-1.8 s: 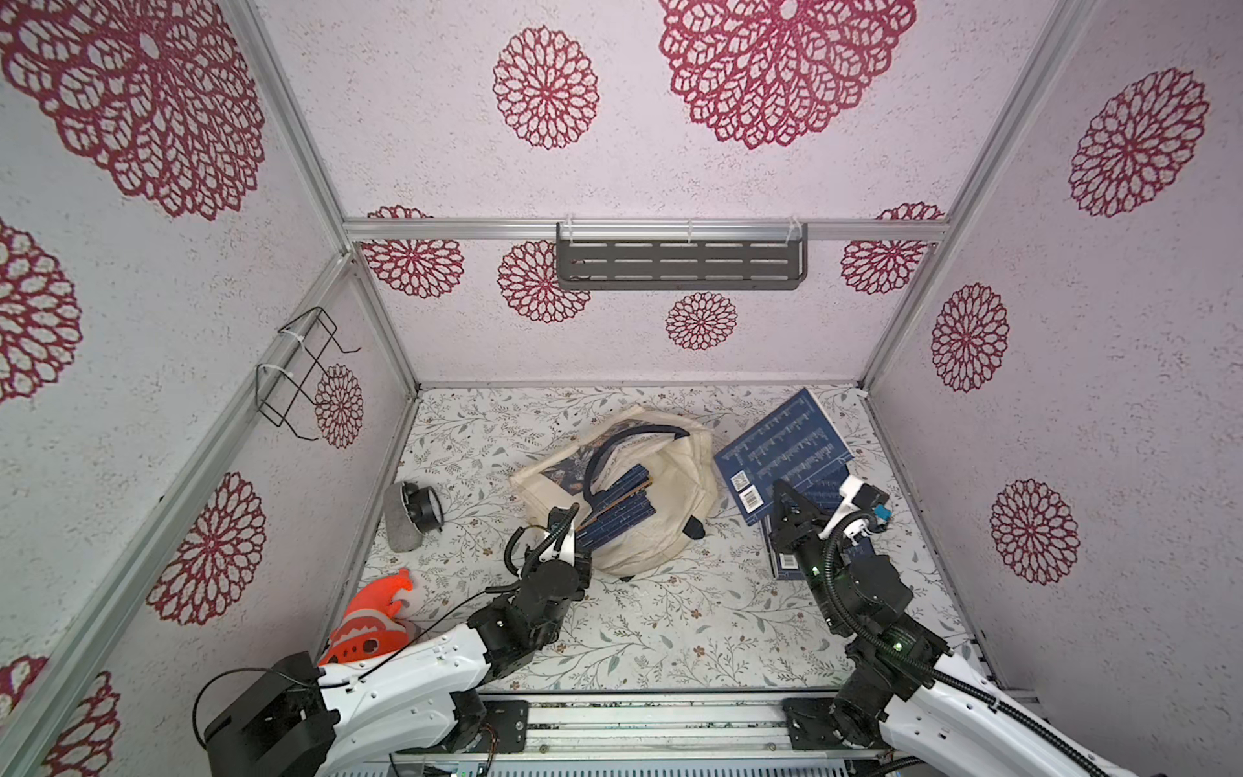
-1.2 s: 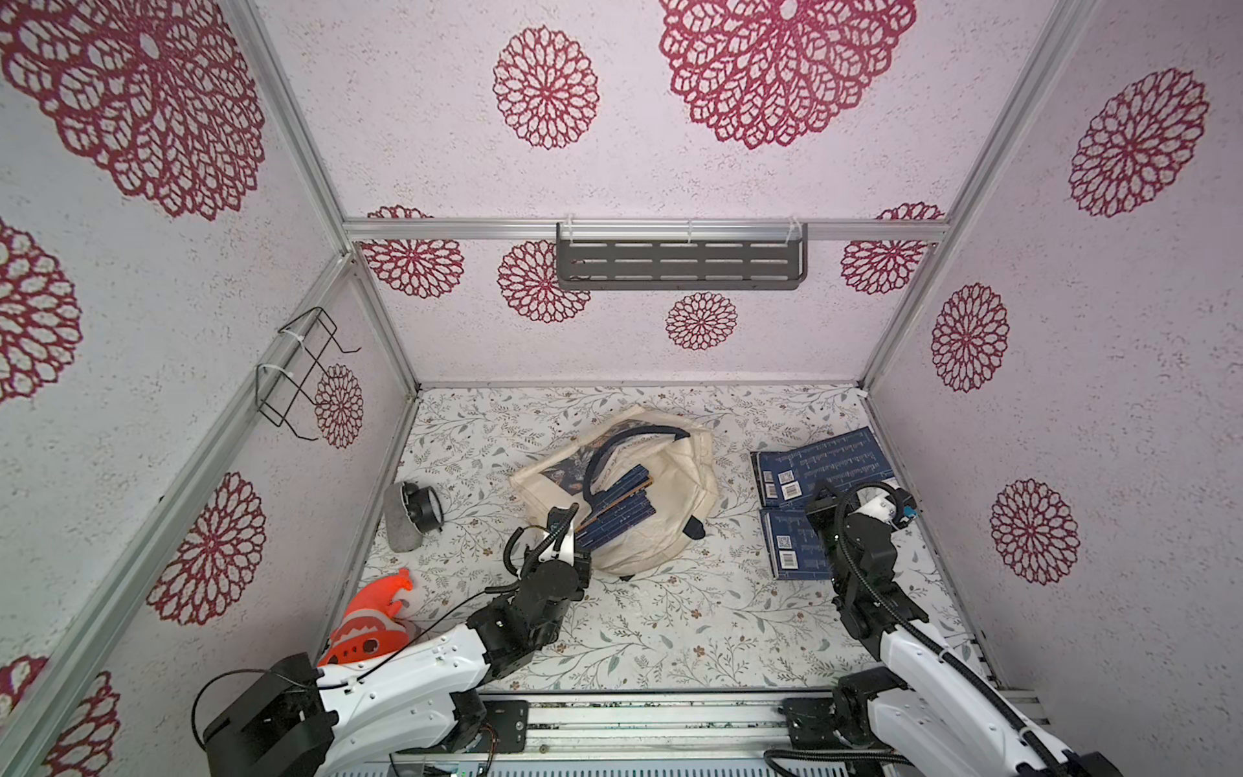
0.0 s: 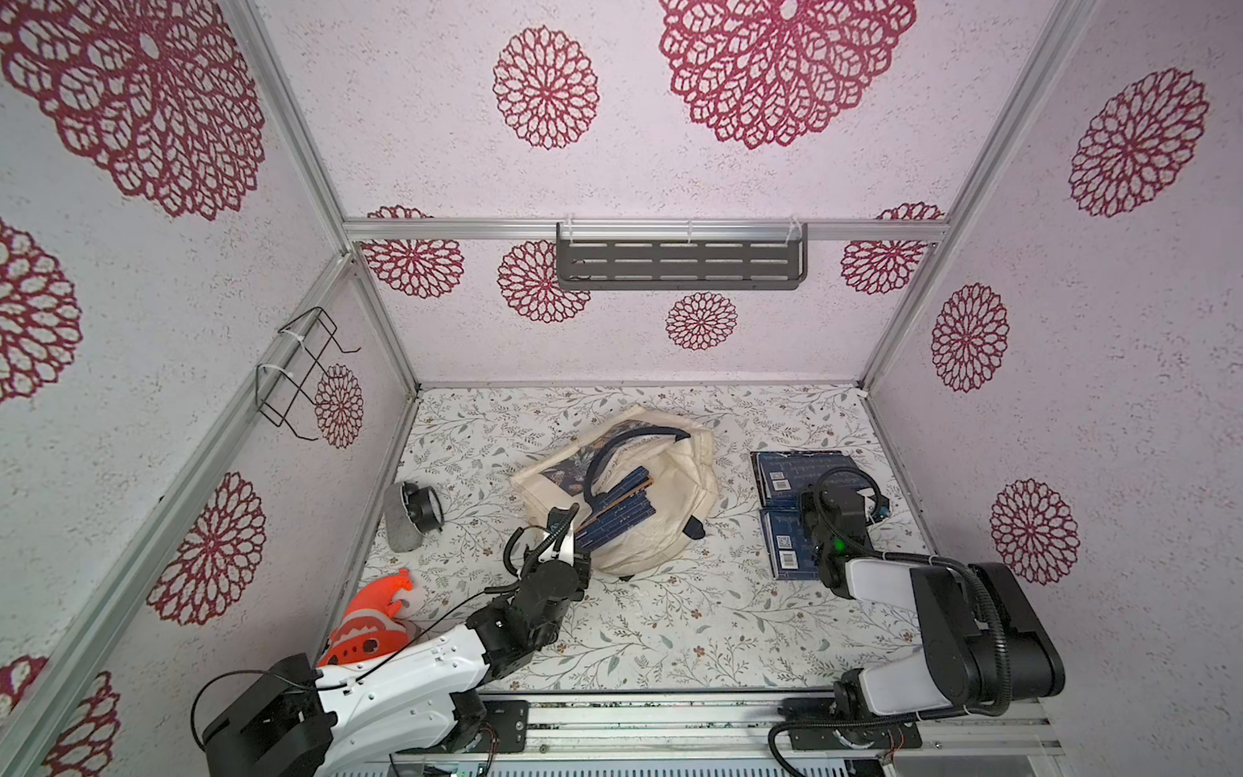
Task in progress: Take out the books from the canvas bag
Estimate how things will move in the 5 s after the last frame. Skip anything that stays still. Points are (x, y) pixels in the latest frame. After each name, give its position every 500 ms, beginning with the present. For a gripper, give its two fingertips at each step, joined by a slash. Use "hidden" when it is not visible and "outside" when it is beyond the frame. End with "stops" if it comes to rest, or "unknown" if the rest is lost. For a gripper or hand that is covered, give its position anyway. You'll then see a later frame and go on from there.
robot's right gripper: (809, 483)/(809, 487) (808, 481)/(808, 498) (807, 482)/(808, 505) (802, 479)/(805, 504) (805, 480)/(810, 511) (779, 467)/(790, 495) (668, 508)/(687, 523) (614, 504)/(631, 516) (598, 501)/(615, 511) (603, 492)/(610, 497) (619, 484)/(626, 489)

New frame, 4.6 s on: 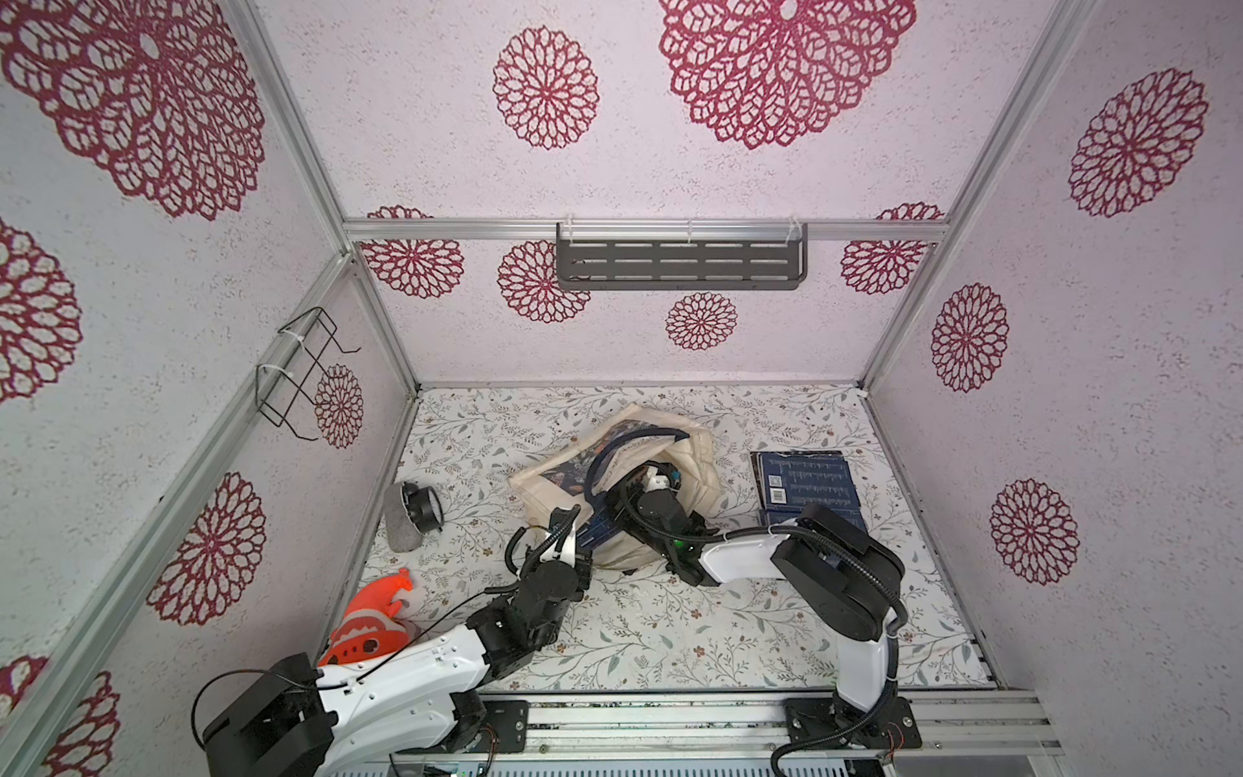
robot's right gripper: (606, 494)/(612, 498) (617, 485)/(627, 493) (598, 492)/(607, 500) (590, 485)/(601, 495) (596, 474)/(609, 490) (589, 469)/(600, 479) (598, 469)/(612, 479) (597, 494)/(609, 504) (590, 497)/(594, 501) (601, 499)/(603, 501) (618, 502)/(627, 510)

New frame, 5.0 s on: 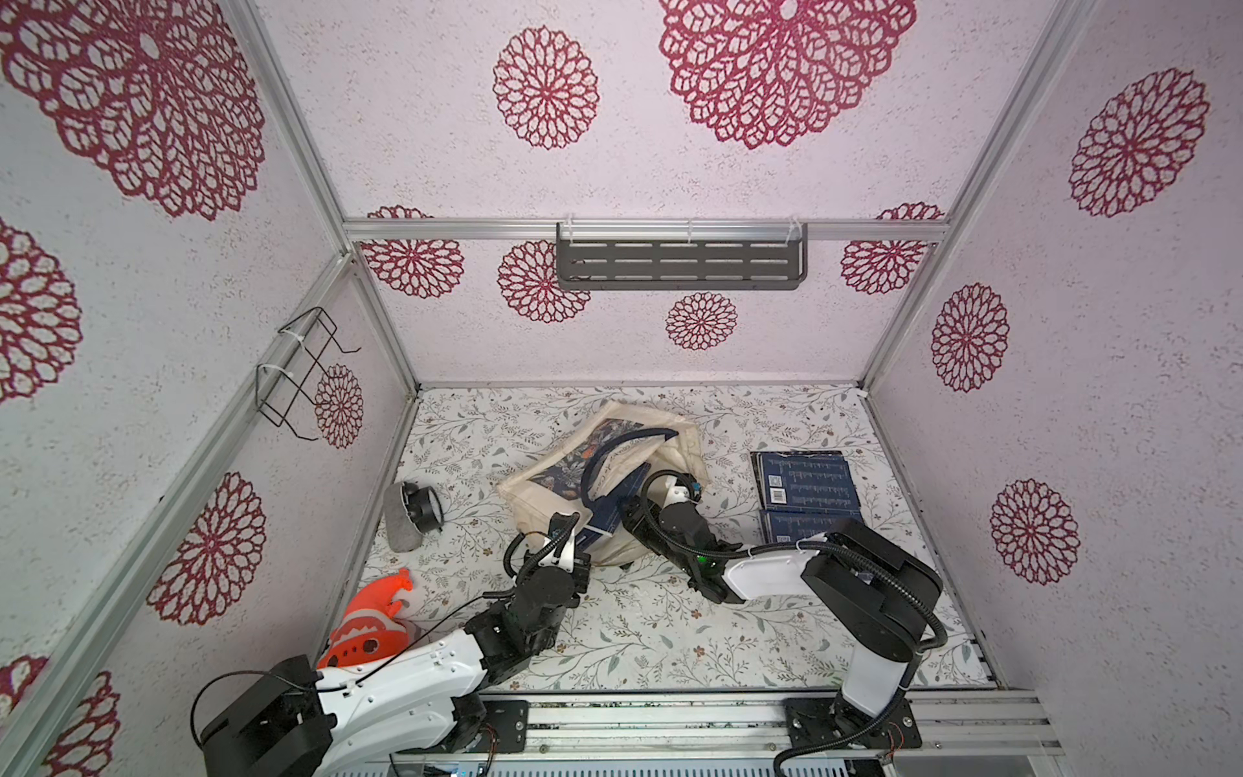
blue book with yellow label: (606, 497) (606, 497) (606, 497) (604, 501) (609, 514) (620, 518) (645, 512) (723, 498) (798, 505) (823, 534) (825, 546)
robot's left gripper: (571, 527)/(573, 528) (572, 528)/(574, 528) (572, 528)/(574, 528) (551, 519)/(553, 519) (525, 519)/(527, 519) stops
robot's right gripper: (618, 502)/(627, 510) (636, 500)/(649, 514) (621, 495)/(630, 505) (623, 503)/(625, 505) (632, 515)/(635, 517) (642, 523)/(644, 525) (664, 518)/(666, 519) (736, 503)/(739, 504) (813, 521)/(816, 524) (836, 554)/(838, 557) (834, 573)/(835, 577)

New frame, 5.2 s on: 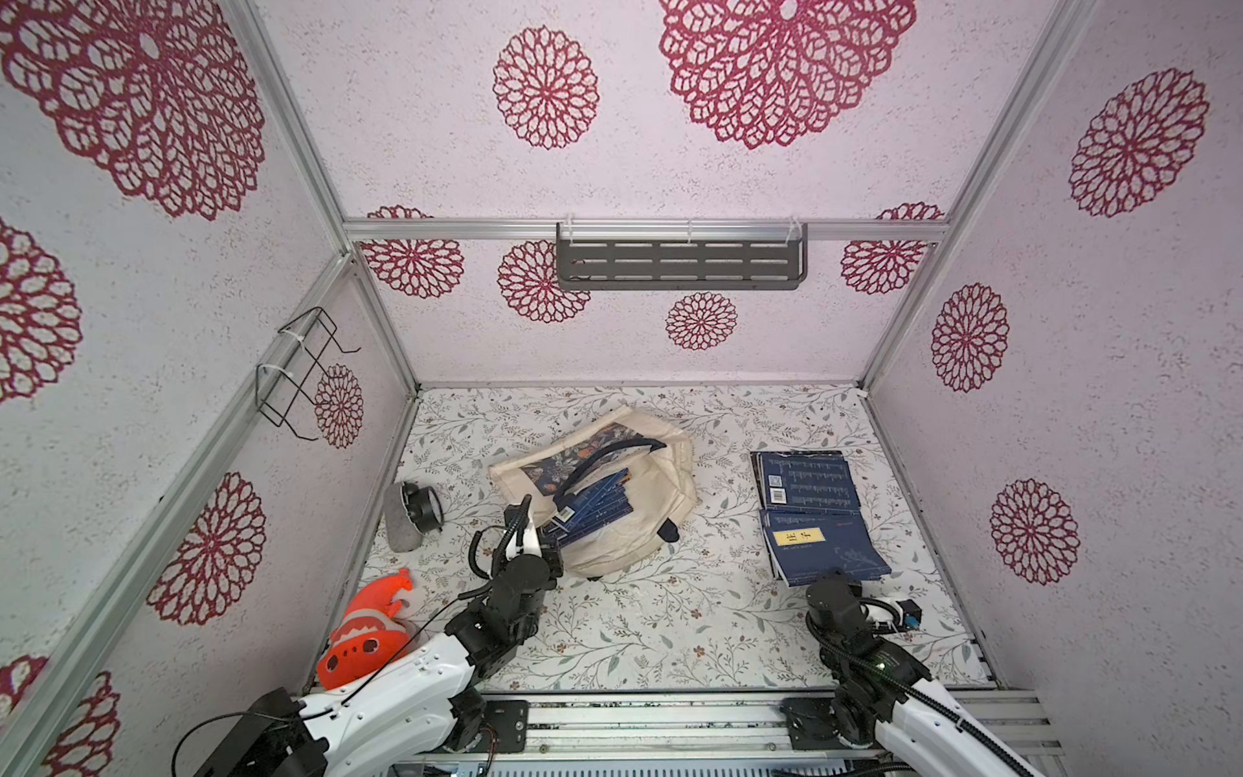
robot's right gripper: (835, 572)/(835, 577) (835, 575)/(834, 579) (830, 563)/(830, 585) (824, 552)/(828, 580) (815, 531)/(828, 576) (731, 503)/(756, 530) (639, 506)/(665, 520) (594, 504)/(616, 516) (584, 501)/(598, 509) (588, 488)/(594, 491) (576, 482)/(579, 484)

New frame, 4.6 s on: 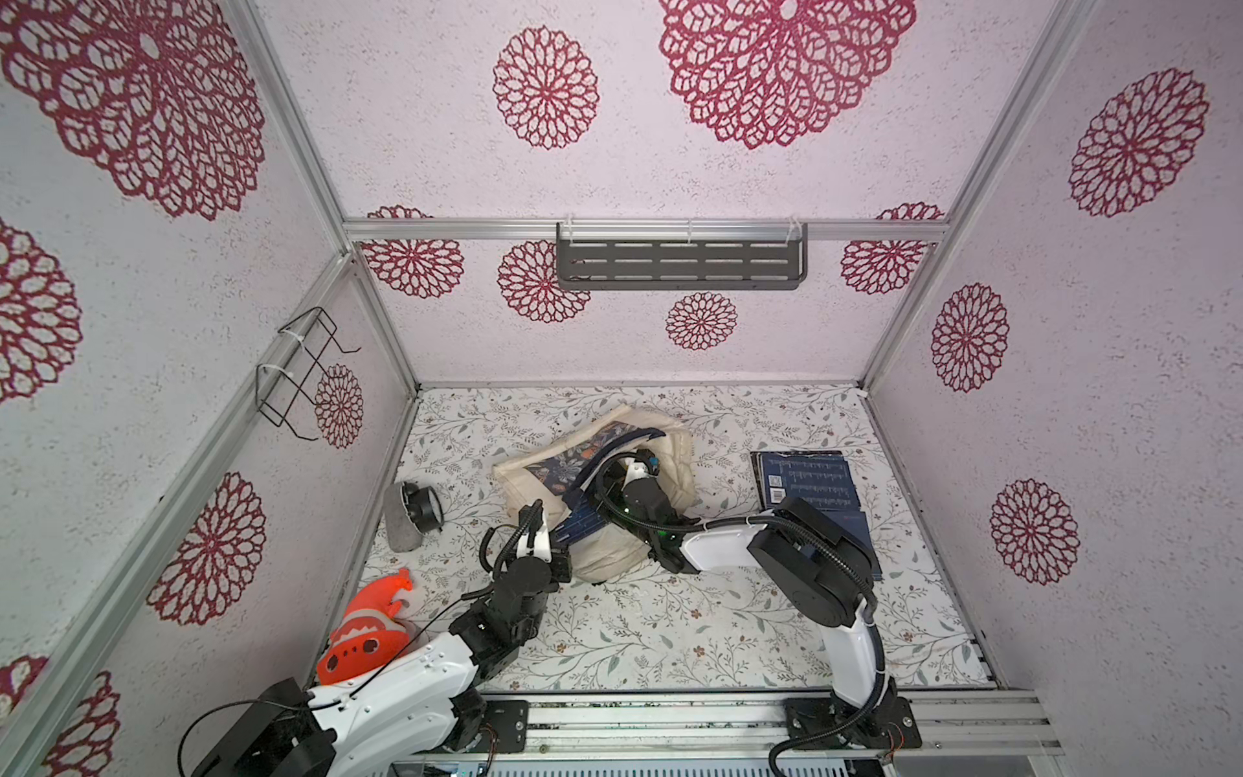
blue book with QR codes: (592, 499) (594, 496) (606, 497) (669, 486) (762, 466) (816, 464) (823, 476) (814, 478) stops
robot's right gripper: (583, 482)/(590, 486) (577, 482)/(579, 484) (606, 497)/(609, 499) (657, 503)/(660, 504) (753, 482)/(756, 484) (805, 479)/(807, 483) (817, 484)/(818, 488) (812, 483)/(813, 487) (807, 476)/(809, 497) stops

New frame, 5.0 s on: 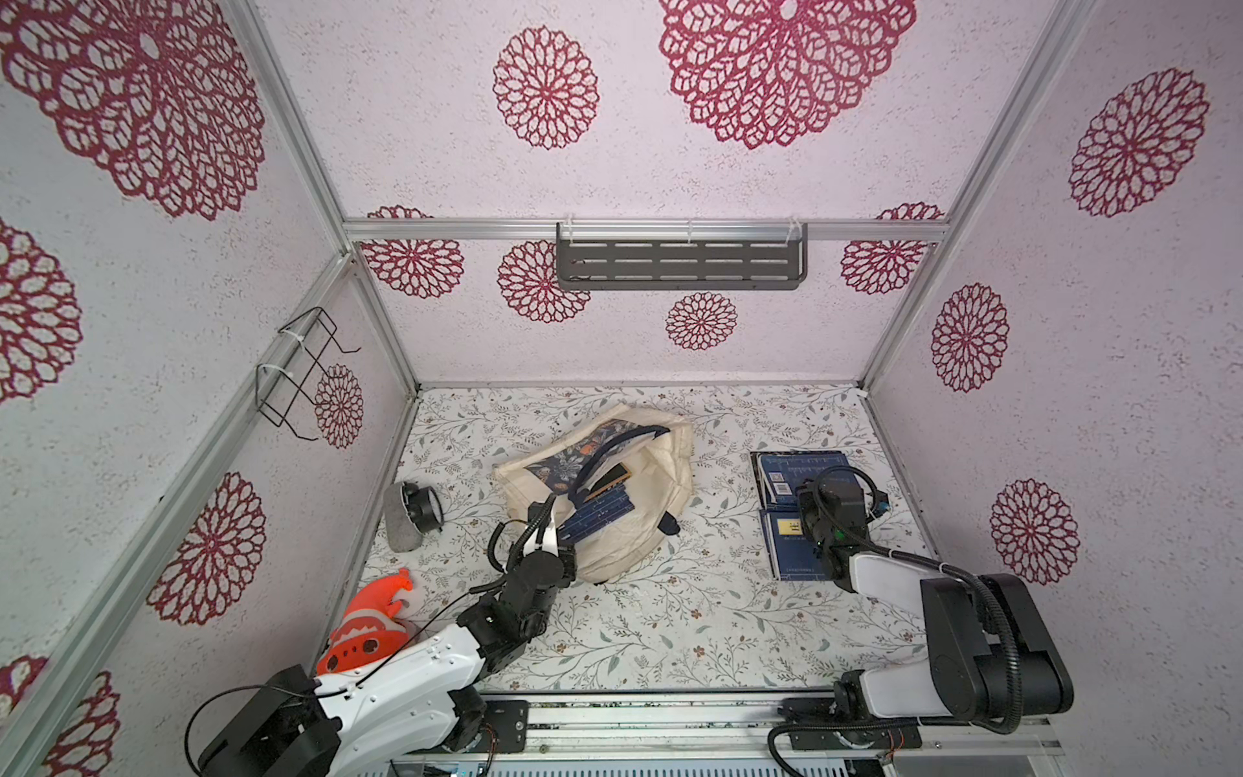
robot's right gripper: (805, 478)/(810, 503) (800, 474)/(806, 503) (800, 471)/(809, 505) (715, 483)/(735, 507) (628, 505)/(651, 520) (590, 499)/(610, 511) (581, 491)/(595, 501) (583, 484)/(592, 491) (580, 476)/(590, 482) (573, 453)/(584, 462) (580, 466)/(583, 469)

